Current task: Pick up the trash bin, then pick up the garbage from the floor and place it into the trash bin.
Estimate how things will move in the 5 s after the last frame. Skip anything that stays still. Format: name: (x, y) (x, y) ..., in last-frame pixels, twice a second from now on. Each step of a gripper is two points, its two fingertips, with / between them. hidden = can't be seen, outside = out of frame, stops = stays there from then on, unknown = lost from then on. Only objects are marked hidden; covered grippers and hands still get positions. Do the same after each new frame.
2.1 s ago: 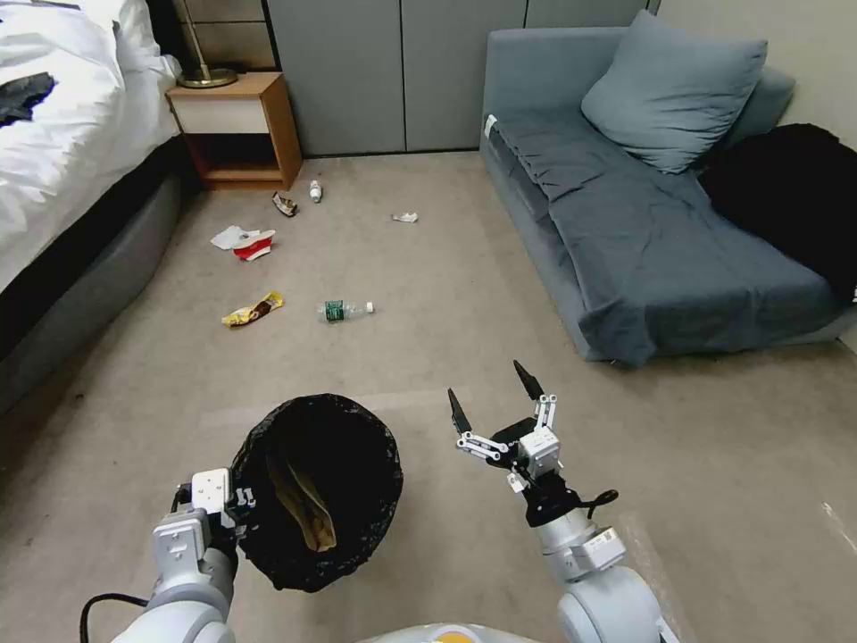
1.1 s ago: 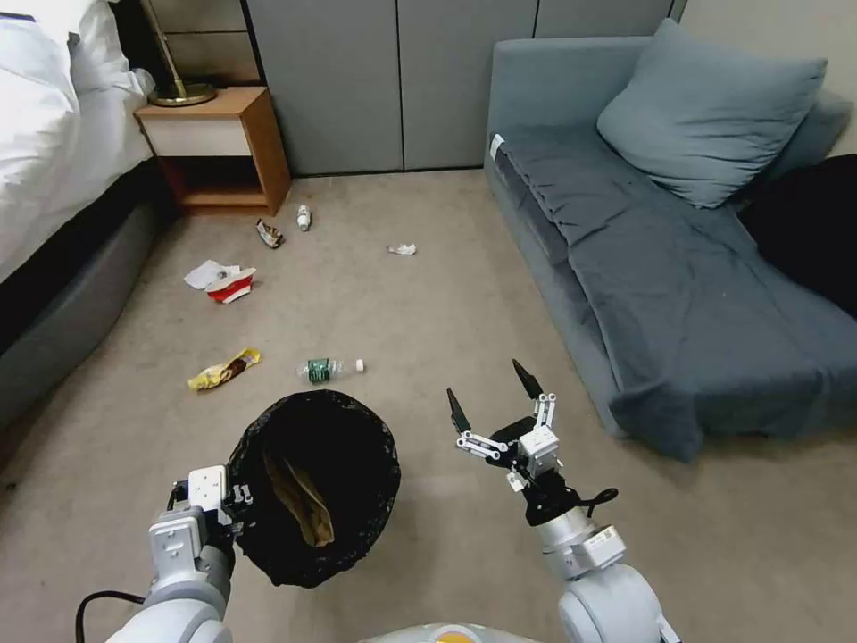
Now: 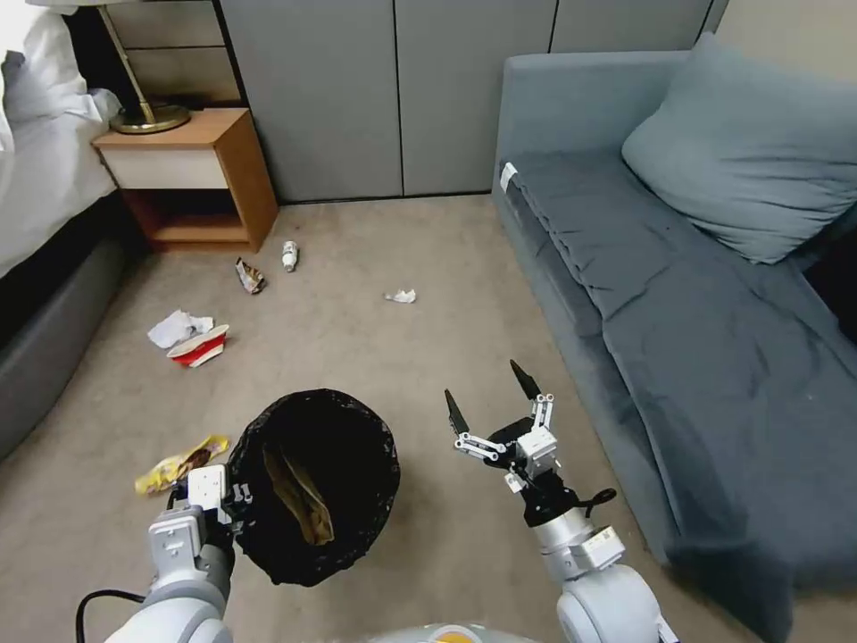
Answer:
crumpled clear plastic wrapper: (400, 296) (399, 303) (413, 305) (437, 305) (461, 304) (544, 315) stops
robot's right gripper: (511, 365)/(448, 394) (508, 362)/(445, 394) (507, 362)/(444, 394) (507, 363)/(444, 394) (506, 365)/(443, 396) (506, 364)/(443, 395) (508, 362)/(445, 393) (509, 335)/(450, 366) (489, 313)/(446, 353) (467, 346)/(436, 389) (425, 388)/(401, 434)

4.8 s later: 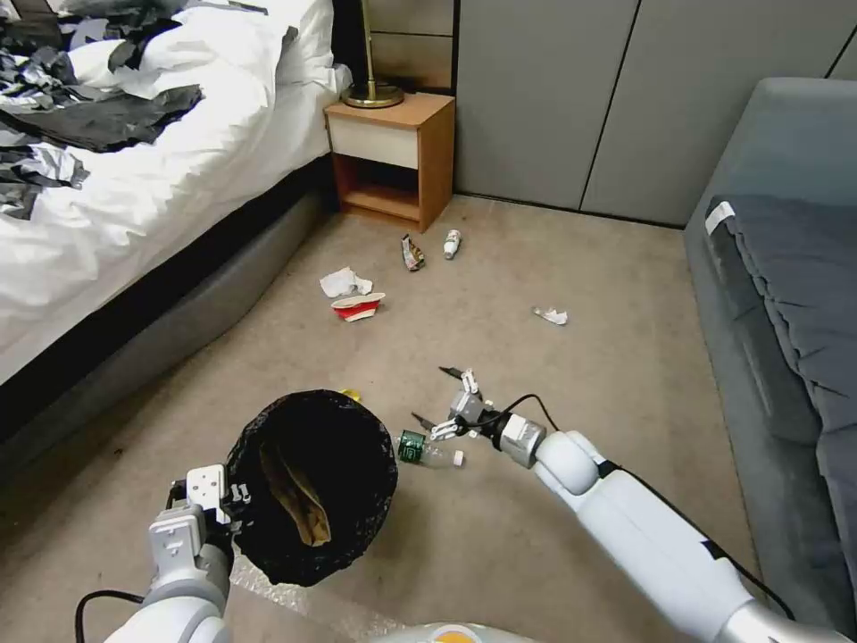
clear plastic bottle with green label: (427, 451) (427, 451) (427, 451) (427, 451) (427, 451) (425, 439) (422, 419) (418, 400) (384, 355) (333, 423) (329, 462)
robot's right gripper: (445, 365)/(418, 409) (424, 407)/(403, 453) (438, 408)/(418, 450) (435, 414)/(416, 456) (446, 424)/(425, 464) (441, 432)/(425, 460) (430, 448)/(424, 458) (428, 418)/(422, 426) (406, 341)/(396, 349) (351, 429)/(340, 442) (348, 470)/(337, 484)

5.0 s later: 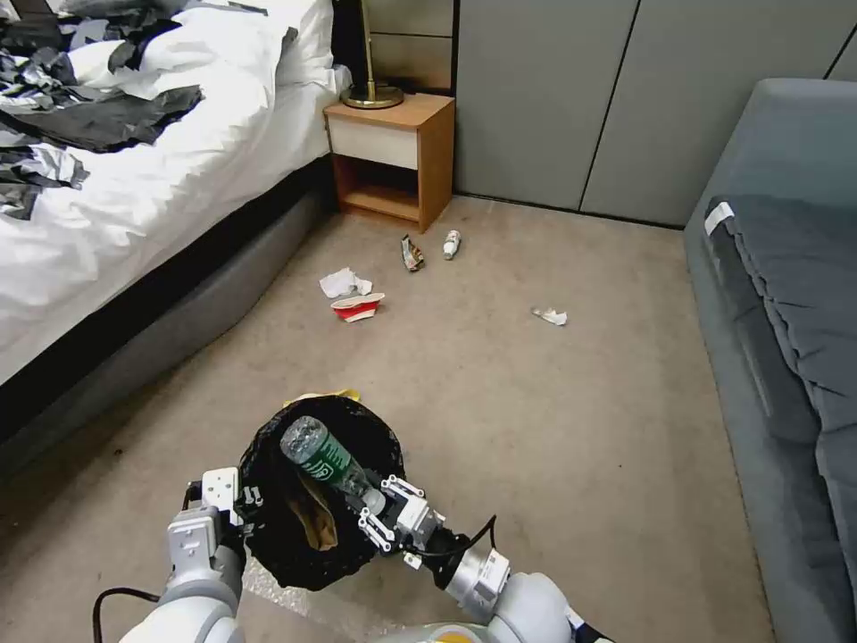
clear plastic bottle with green label: (329, 462) (304, 502) (341, 497) (340, 498) (340, 501) (340, 500) (344, 496) stops
robot's right gripper: (348, 470)/(337, 484) (364, 460)/(326, 511) (370, 453)/(323, 517) (369, 432)/(319, 496) (416, 349)/(351, 397) (524, 346)/(454, 370) (549, 394)/(482, 408) (553, 412)/(487, 425) (555, 404)/(488, 417) (559, 393)/(492, 406) (570, 384)/(502, 397)

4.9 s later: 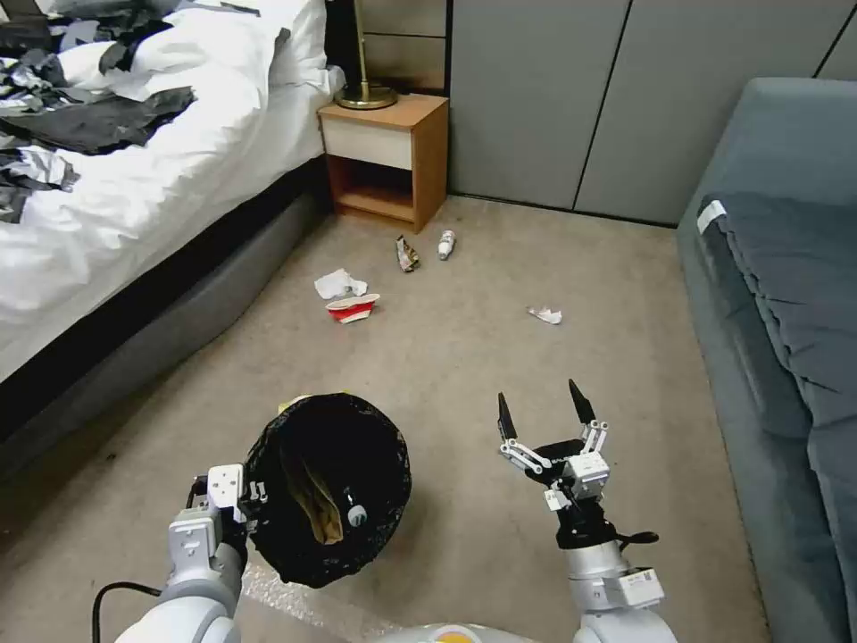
crumpled clear plastic wrapper: (545, 315) (498, 307) (482, 306) (465, 305) (455, 307) (455, 330) (456, 369) (457, 412) (459, 448) (461, 462) (461, 462)
robot's right gripper: (569, 384)/(501, 398) (568, 382)/(501, 396) (569, 381)/(501, 395) (566, 381)/(499, 397) (564, 382)/(497, 398) (564, 381)/(497, 397) (565, 380)/(497, 397) (563, 380)/(495, 396) (560, 379)/(492, 397) (557, 370)/(490, 392) (553, 335)/(491, 361)

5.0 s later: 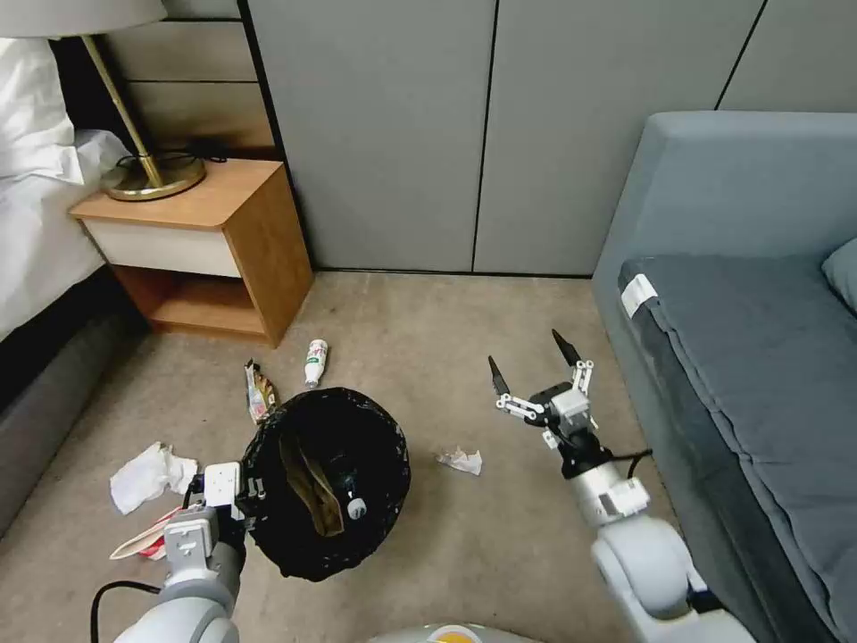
crumpled clear plastic wrapper: (461, 462) (461, 462) (461, 462) (461, 462) (461, 462) (461, 462) (461, 462) (461, 462) (457, 465) (446, 437) (431, 388)
robot's right gripper: (553, 335)/(491, 361) (508, 332)/(466, 375) (497, 379)/(471, 427) (482, 414)/(462, 463) (463, 436)/(443, 484) (456, 441)/(437, 488) (453, 439)/(433, 484) (464, 433)/(444, 474) (457, 451)/(442, 478) (457, 466)/(453, 471) (455, 460)/(455, 461)

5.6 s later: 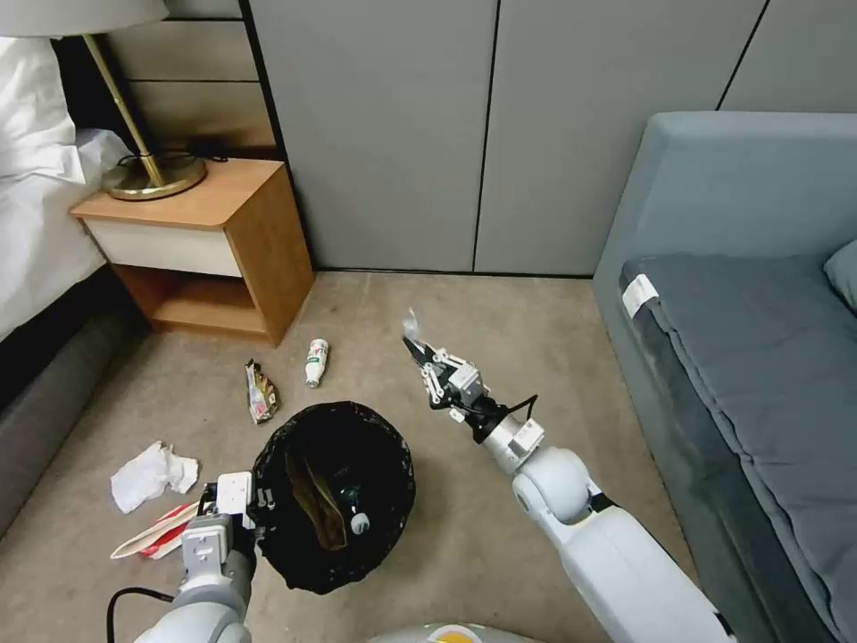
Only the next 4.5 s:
crumpled clear plastic wrapper: (412, 330) (347, 419) (344, 443) (340, 463) (331, 506) (329, 510) (328, 511) (327, 508) stops
robot's right gripper: (406, 341)/(405, 341) (341, 430)/(341, 430) (338, 462)/(338, 462) (346, 446)/(326, 473) (363, 433)/(319, 494) (366, 427)/(319, 492) (458, 320)/(389, 358) (528, 349)/(460, 369) (523, 353)/(457, 375) (518, 353)/(453, 377)

